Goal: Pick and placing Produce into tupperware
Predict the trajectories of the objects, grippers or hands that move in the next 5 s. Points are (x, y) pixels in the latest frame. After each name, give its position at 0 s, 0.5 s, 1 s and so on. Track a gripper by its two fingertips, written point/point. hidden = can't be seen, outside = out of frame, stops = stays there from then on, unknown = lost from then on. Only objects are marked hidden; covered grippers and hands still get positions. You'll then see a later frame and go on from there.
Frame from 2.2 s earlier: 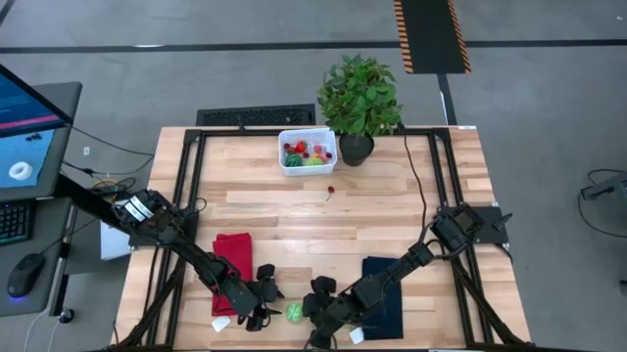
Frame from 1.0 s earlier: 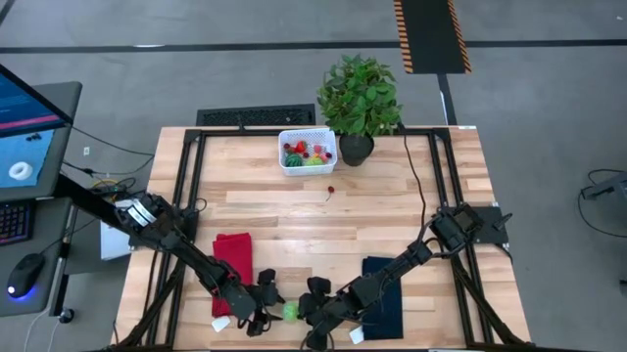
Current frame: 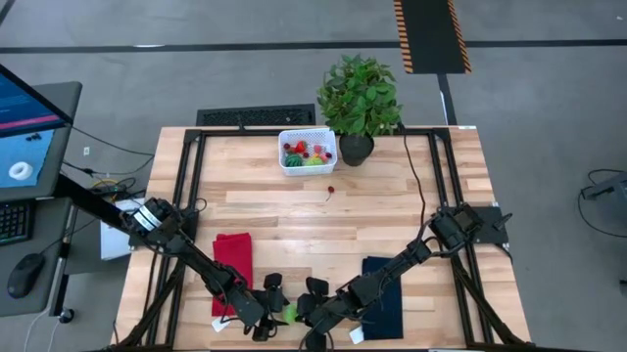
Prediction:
light green round produce: (290, 313) (292, 307) (295, 301) (297, 295) (307, 274) (298, 216) (286, 152) (293, 148) (303, 151) (315, 150) (317, 149)
robot's left gripper: (293, 306)/(290, 323) (296, 304)/(293, 321) (295, 304)/(292, 320) (302, 289)/(301, 303) (314, 268)/(312, 283) (306, 212)/(306, 228) (291, 148)/(296, 160) (296, 140)/(301, 147) (301, 140)/(307, 149) (309, 153)/(313, 165) (319, 187)/(323, 202)
robot's right gripper: (295, 317)/(295, 316) (293, 314)/(293, 314) (297, 313)/(297, 313) (308, 314)/(308, 313) (312, 307)/(312, 304) (335, 289)/(336, 285) (362, 261)/(364, 257) (361, 246)/(363, 242) (360, 237)/(362, 233) (359, 220)/(361, 217) (358, 226)/(360, 223)

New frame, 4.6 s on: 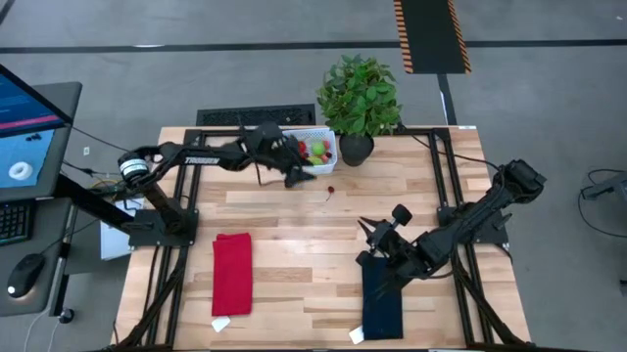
robot's left gripper: (313, 163)/(316, 176) (312, 181)/(319, 197) (313, 184)/(324, 196) (318, 186)/(328, 200) (322, 192)/(333, 204) (320, 190)/(331, 203) (323, 193)/(330, 200) (324, 197)/(329, 202) (327, 197)/(332, 202) (330, 200)/(330, 200) (331, 201)/(331, 201)
robot's right gripper: (359, 219)/(361, 216) (358, 228)/(361, 225) (358, 231)/(360, 228) (357, 231)/(360, 228) (357, 233)/(359, 230) (357, 234)/(359, 230) (357, 234)/(359, 230) (357, 234)/(359, 230) (356, 234)/(358, 231) (356, 237)/(358, 234) (356, 241)/(358, 237)

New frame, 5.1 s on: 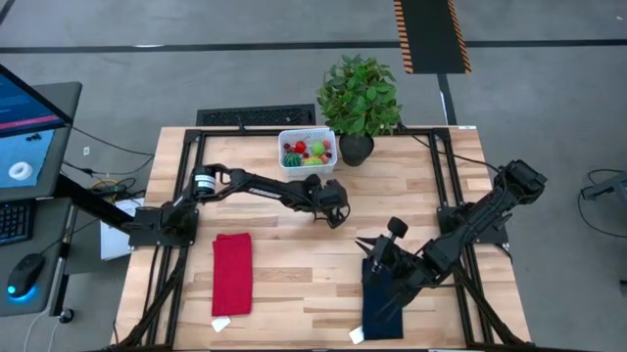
robot's left gripper: (331, 203)/(331, 203) (332, 202)/(334, 205) (319, 202)/(321, 213) (338, 221)/(333, 232) (299, 234)/(293, 251) (273, 236)/(268, 252) (257, 212)/(255, 226) (255, 216)/(252, 231) stops
robot's right gripper: (356, 242)/(358, 238) (356, 243)/(358, 239) (360, 245)/(361, 241) (364, 249)/(366, 245) (331, 240)/(333, 236) (310, 201)/(312, 199) (330, 195)/(332, 193) (332, 204)/(343, 199) (329, 199)/(339, 194) (332, 198)/(336, 196) (331, 203)/(331, 203)

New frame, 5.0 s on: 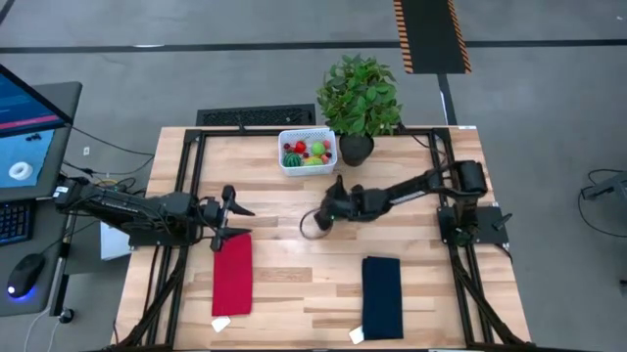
dark red cherry: hidden (292, 215) (289, 216) (283, 214) (281, 220) (275, 218) stops
robot's left gripper: (255, 216)/(252, 230) (256, 207)/(255, 220) (257, 210)/(255, 223) (262, 204)/(262, 218) (267, 197)/(268, 209) (269, 200)/(267, 214) (271, 206)/(268, 220) (272, 206)/(269, 220) (282, 209)/(280, 223) (282, 211)/(280, 225) (282, 216)/(281, 219)
robot's right gripper: (331, 203)/(331, 203) (308, 214)/(308, 214) (293, 223)/(293, 223) (286, 220)/(286, 220) (285, 225)/(285, 225) (279, 226)/(279, 226) (279, 220)/(279, 220) (274, 218)/(274, 218) (274, 219)/(274, 218) (277, 221)/(277, 221) (279, 224)/(279, 224)

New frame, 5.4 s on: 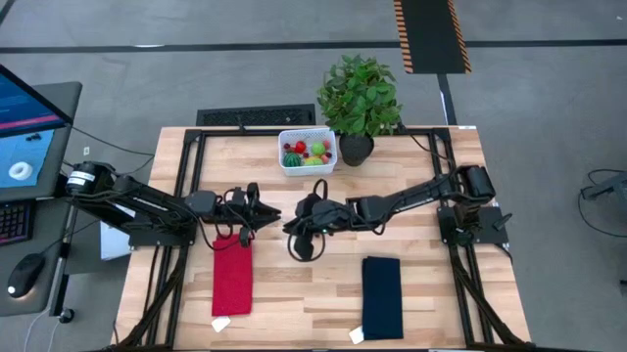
dark red cherry: (276, 214) hidden hidden hidden (305, 158) stops
robot's left gripper: (282, 212)/(281, 216) (288, 180)/(289, 184) (299, 149)/(300, 150) (308, 145)/(314, 151) (292, 160)/(289, 176) (254, 206)/(247, 224) (247, 221)/(239, 240) (233, 232)/(223, 250) (237, 228)/(227, 246) (242, 220)/(234, 238) (246, 194)/(246, 210)
robot's right gripper: (284, 230)/(285, 226) (297, 255)/(300, 244) (306, 263)/(309, 253) (307, 257)/(310, 247) (313, 258)/(313, 245) (352, 222)/(353, 211) (375, 215)/(377, 205) (387, 223)/(387, 212) (397, 213)/(398, 202) (392, 203)/(394, 192) (387, 206)/(387, 196)

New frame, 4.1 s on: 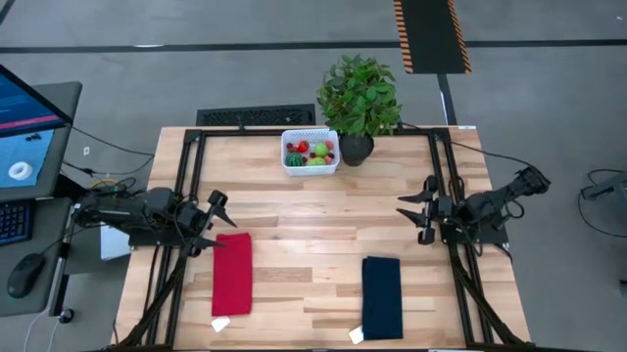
robot's left gripper: (237, 227)/(228, 246) (243, 216)/(237, 234) (246, 197)/(245, 213) (246, 191)/(247, 208) stops
robot's right gripper: (397, 210)/(398, 199) (392, 202)/(393, 191) (386, 208)/(386, 198) (385, 213)/(385, 204) stops

